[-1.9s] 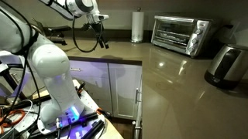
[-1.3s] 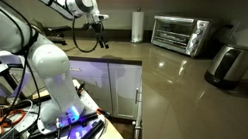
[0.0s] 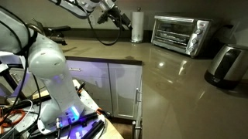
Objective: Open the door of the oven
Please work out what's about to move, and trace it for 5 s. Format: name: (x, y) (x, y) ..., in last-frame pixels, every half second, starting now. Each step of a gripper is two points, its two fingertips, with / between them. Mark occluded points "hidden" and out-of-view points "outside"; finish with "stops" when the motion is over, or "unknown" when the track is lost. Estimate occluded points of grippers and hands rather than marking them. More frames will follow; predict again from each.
gripper: (132, 30)/(125, 31) (146, 24)/(138, 25) (151, 23)/(142, 24) (157, 11)/(148, 14) (164, 5)/(154, 8) (168, 4)/(158, 6) (167, 4)/(161, 5) (166, 9)/(163, 9) (167, 13)/(166, 13) (171, 12)/(169, 12) (173, 14)/(172, 14)

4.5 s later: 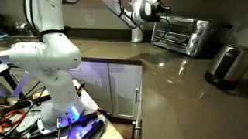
gripper: (171, 12)/(170, 13) (173, 14)/(172, 14) (173, 16)/(173, 16) (173, 16)/(173, 16) (173, 16)/(172, 16) (172, 17)/(171, 17) (170, 17)/(169, 18) (168, 19)/(168, 19) (168, 20)/(167, 20) (167, 21)/(167, 21) (165, 23)/(164, 23)

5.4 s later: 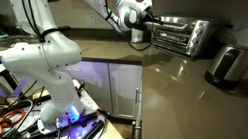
glass toaster oven door: (167, 34) (171, 33) stops
gripper: (162, 23)/(161, 23) (158, 26)/(157, 26) (166, 9)/(165, 9) outside (171, 7)/(170, 7) (167, 18)/(167, 18) (167, 21)/(166, 21) (171, 16)/(170, 16) (173, 10)/(172, 10) (174, 16)/(173, 16) (174, 16)/(173, 16)

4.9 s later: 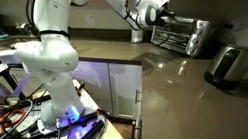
glass toaster oven door: (172, 32) (171, 33) (169, 33) (168, 34) (167, 34) (166, 35) (165, 36) (164, 37) (164, 38) stops
gripper: (174, 16)/(173, 16) (172, 17)/(171, 17) (168, 20)/(168, 20) (166, 23)/(165, 23) (165, 25)/(165, 25) (164, 26)/(164, 26) (163, 29)/(162, 29) (161, 31)/(160, 31) (159, 33)/(159, 33) (159, 32)/(158, 32) (157, 33)/(157, 33)

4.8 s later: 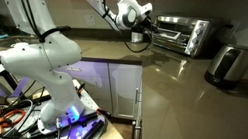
glass toaster oven door: (163, 39) (162, 40) (162, 41) (161, 42) (161, 42) (160, 43) (160, 43) stops
gripper: (158, 33)/(157, 33) (157, 35)/(156, 35) (156, 38)/(155, 37) (155, 38)/(155, 38) (155, 39)/(154, 39) (154, 40)/(154, 40) (154, 41)/(153, 41) stops

